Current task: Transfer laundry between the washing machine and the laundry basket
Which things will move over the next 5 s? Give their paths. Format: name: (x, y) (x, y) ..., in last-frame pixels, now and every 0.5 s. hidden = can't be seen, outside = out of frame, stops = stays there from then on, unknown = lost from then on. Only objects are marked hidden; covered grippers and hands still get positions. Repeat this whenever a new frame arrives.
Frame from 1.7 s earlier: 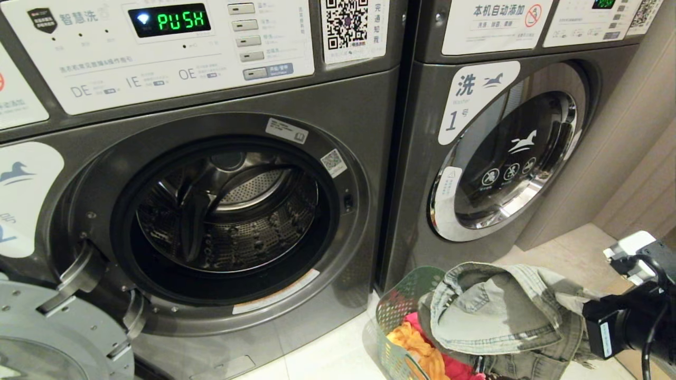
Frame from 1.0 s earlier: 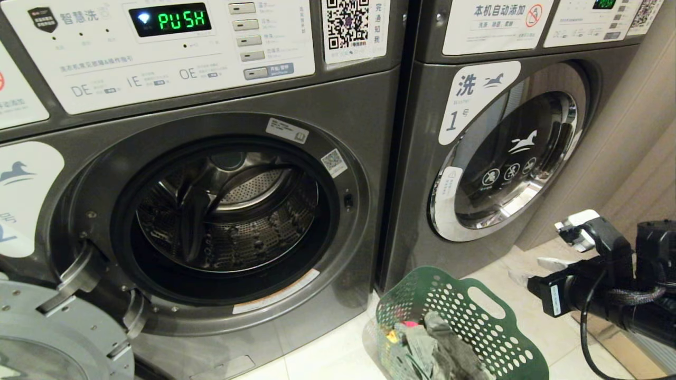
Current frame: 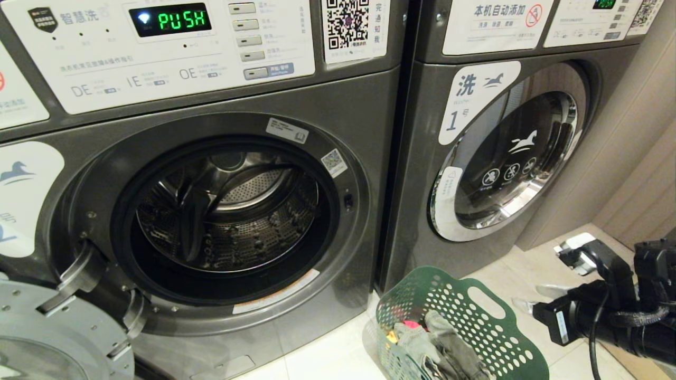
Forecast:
round glass washing machine door: (11, 375) (11, 375) (11, 375) (11, 375) (11, 375) (11, 375) (11, 375) (14, 367) (18, 355) (23, 345) (27, 338)
robot's right gripper: (543, 296) (605, 363) outside outside stops

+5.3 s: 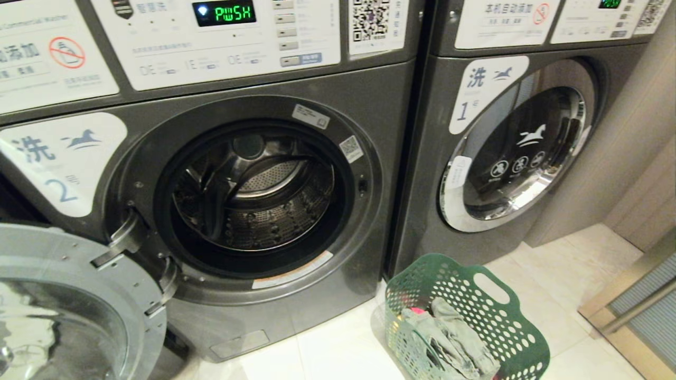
gray garment: (447, 343) (516, 366) (560, 377) hidden (563, 372) (557, 366) stops
round glass washing machine door: (30, 334) (98, 279) (157, 248) (178, 231) (196, 210) (206, 198) stops
robot's left gripper: outside outside outside outside outside outside outside outside outside (10, 69) (20, 76)

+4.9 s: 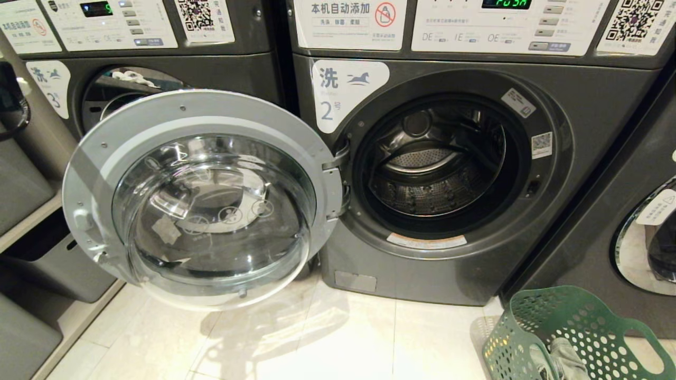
round glass washing machine door: (204, 197) (207, 200) (211, 205) (213, 207) (213, 207) (212, 208) (204, 220) (212, 249) (302, 270) (399, 265) (447, 236)
robot's left gripper: (16, 75) (20, 73) (19, 64) (54, 79) (110, 117) (126, 129) (136, 143) (154, 168) (197, 219) (162, 237) (77, 224)

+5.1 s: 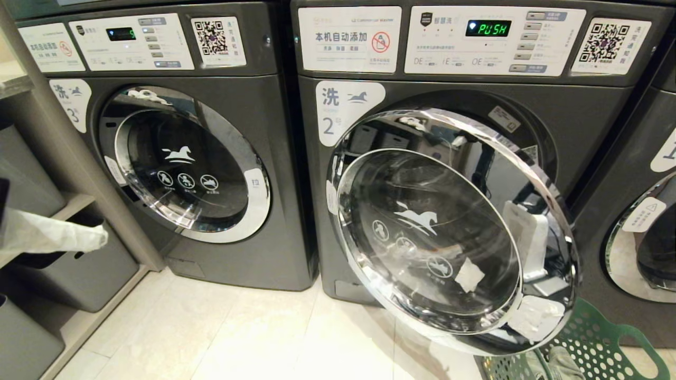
round glass washing machine door: (452, 231) (455, 209) (454, 204) (453, 200) (452, 195) (449, 189) (445, 184) (440, 180) stops
robot's left gripper: (71, 227) outside outside outside outside outside outside outside outside outside outside
robot's right gripper: outside outside (616, 276) (562, 245) (561, 239) (555, 228) (549, 217) (535, 206) (539, 223) (593, 298) outside

